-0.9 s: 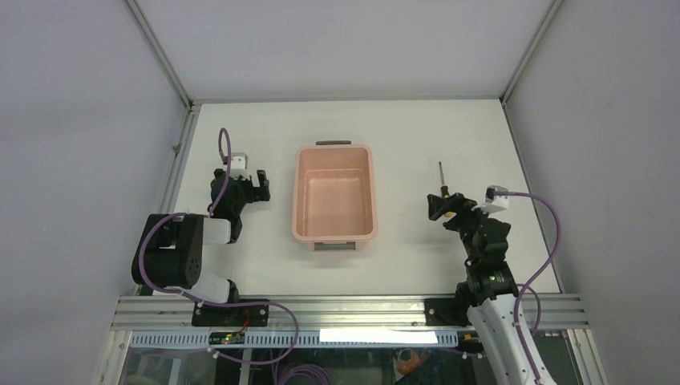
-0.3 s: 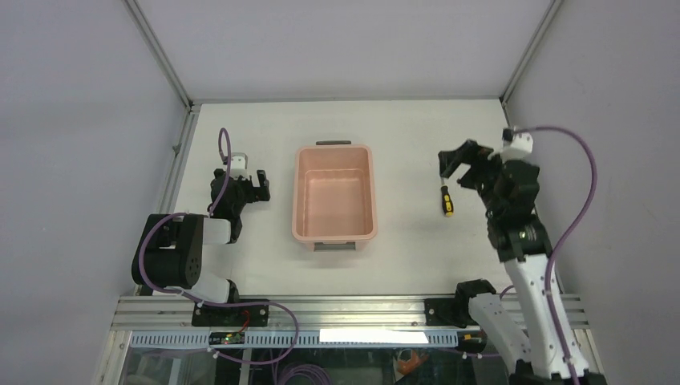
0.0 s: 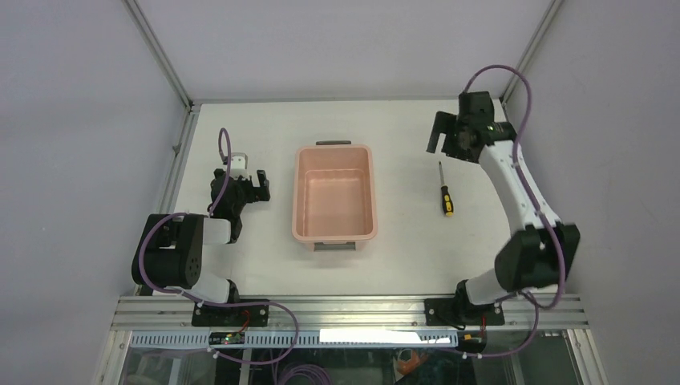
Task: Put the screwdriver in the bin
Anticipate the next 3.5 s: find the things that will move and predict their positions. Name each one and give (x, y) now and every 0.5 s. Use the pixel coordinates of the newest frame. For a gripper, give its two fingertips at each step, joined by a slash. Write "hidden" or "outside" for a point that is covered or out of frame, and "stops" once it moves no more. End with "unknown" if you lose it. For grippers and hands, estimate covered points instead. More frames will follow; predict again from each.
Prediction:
screwdriver with black and yellow handle: (445, 190) (446, 191) (459, 168) (414, 163) (346, 190) (327, 205) (324, 212) (323, 215)
robot's right gripper: (432, 149)/(462, 156) (444, 199)/(452, 200) (457, 182)/(461, 182) (432, 171)/(437, 172) (329, 196)/(334, 196) (331, 220)/(338, 219) (327, 211)/(343, 209) (376, 160)/(408, 162)

